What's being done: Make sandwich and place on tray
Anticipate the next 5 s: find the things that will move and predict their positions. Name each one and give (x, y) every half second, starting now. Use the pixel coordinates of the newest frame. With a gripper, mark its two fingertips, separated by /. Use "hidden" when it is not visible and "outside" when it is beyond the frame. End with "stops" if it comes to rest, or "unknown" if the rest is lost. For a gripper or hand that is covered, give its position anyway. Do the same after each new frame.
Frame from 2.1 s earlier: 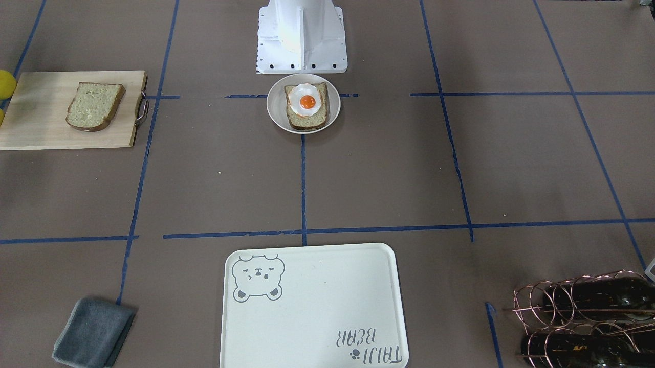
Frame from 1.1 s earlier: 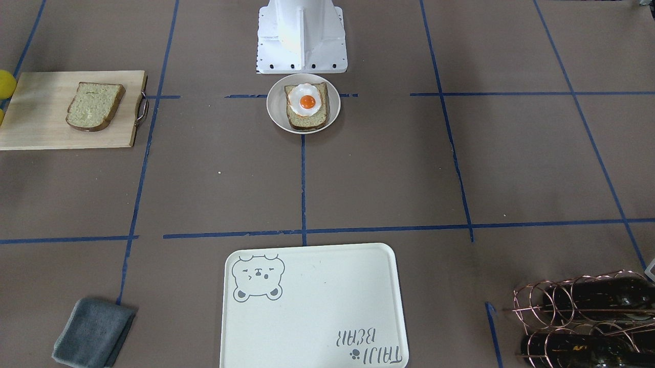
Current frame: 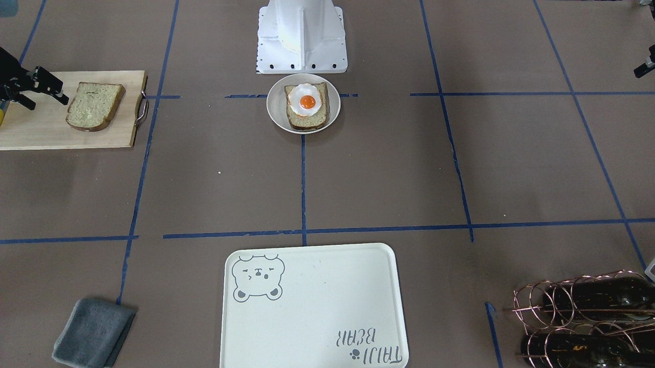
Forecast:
plain bread slice: (95, 106) (95, 106) (95, 106) (95, 106) (104, 105) (132, 104) (160, 103) (202, 100) (257, 95) (296, 92) (301, 93)
robot's right gripper: (66, 103)/(36, 108) (81, 105)/(54, 108) (87, 107)/(63, 110) (81, 109)/(73, 109) (80, 107)/(77, 108) (87, 101)/(84, 102) (124, 99)/(122, 100) (192, 104)/(191, 105) (254, 100)/(253, 101) (281, 94)/(280, 95) (287, 98)/(286, 99)

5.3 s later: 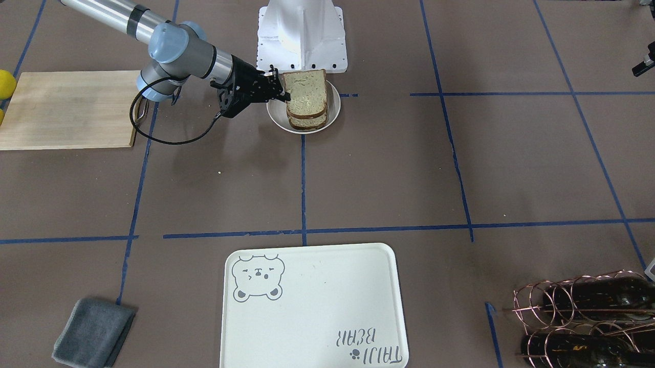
robot's left gripper: outside/(634, 74) outside/(634, 74) outside/(634, 74) outside/(630, 75) (616, 98)/(589, 83) (512, 99)/(487, 84) (430, 93)/(405, 82) (372, 93)/(353, 89) (349, 93)/(338, 92) (343, 95)/(332, 93) (341, 97)/(332, 96)
robot's right gripper: (289, 99)/(288, 100) (289, 102)/(287, 102) (288, 103)/(287, 104) (292, 96)/(276, 108) (240, 93)/(219, 106) (173, 108)/(152, 116) (152, 110)/(131, 118) stops

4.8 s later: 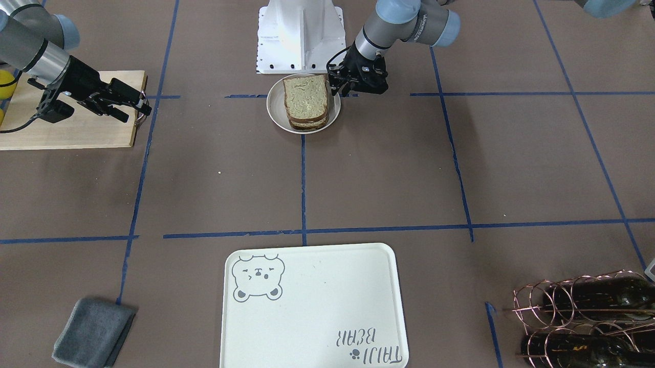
plain bread slice: (306, 98) (306, 98) (306, 98) (306, 98) (304, 97) (301, 96) (290, 96) (284, 122) (282, 168) (281, 215) (305, 281)
round white plate: (303, 103) (303, 103) (303, 103) (303, 103) (302, 103) (300, 102) (289, 102) (283, 128) (281, 174) (280, 220) (305, 286)
bread slice with egg topping: (307, 106) (307, 106) (307, 106) (307, 106) (305, 106) (302, 104) (291, 104) (285, 129) (283, 173) (282, 218) (306, 281)
robot's left gripper: (341, 96)/(332, 94) (339, 98)/(333, 97) (336, 99)/(332, 98) (335, 100)/(331, 100) (335, 101)/(332, 101) (331, 98)/(329, 97) (321, 93)/(319, 93) (309, 101)/(308, 101) (303, 155)/(302, 155) (315, 222)/(314, 223) (323, 256)/(322, 257)
robot's right gripper: (150, 113)/(129, 120) (150, 114)/(129, 120) (150, 114)/(129, 120) (150, 113)/(129, 120) (150, 113)/(129, 119) (150, 112)/(129, 119) (150, 111)/(129, 118) (145, 106)/(124, 113) (135, 99)/(115, 107) stops

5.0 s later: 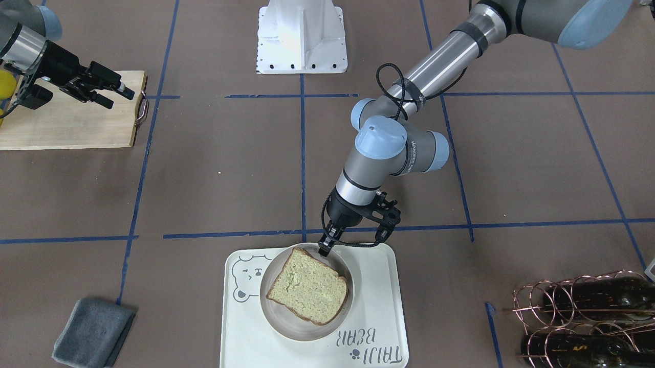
plain bread slice: (307, 286) (309, 296) stops
round white plate: (307, 291) (308, 301) stops
bread slice with egg topping: (308, 286) (310, 296) stops
robot's left gripper: (323, 257)/(322, 258) (324, 262)/(322, 264) (325, 260)/(321, 265) (345, 237)/(341, 241) (384, 193)/(378, 196) (450, 153)/(440, 152) (551, 143)/(537, 138) (632, 137)/(616, 132) outside outside outside/(652, 109)
robot's right gripper: (133, 97)/(114, 106) (133, 97)/(113, 106) (131, 98)/(112, 106) (122, 96)/(103, 105) (97, 99)/(78, 105) (62, 104)/(36, 111) (22, 100)/outside outside outside outside outside

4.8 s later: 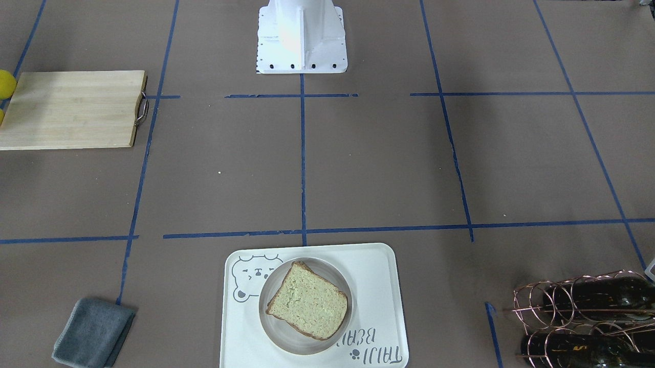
robot's left gripper: outside/(654, 112) outside/(650, 104) outside/(651, 102) outside/(652, 98) outside outside outside outside outside outside outside

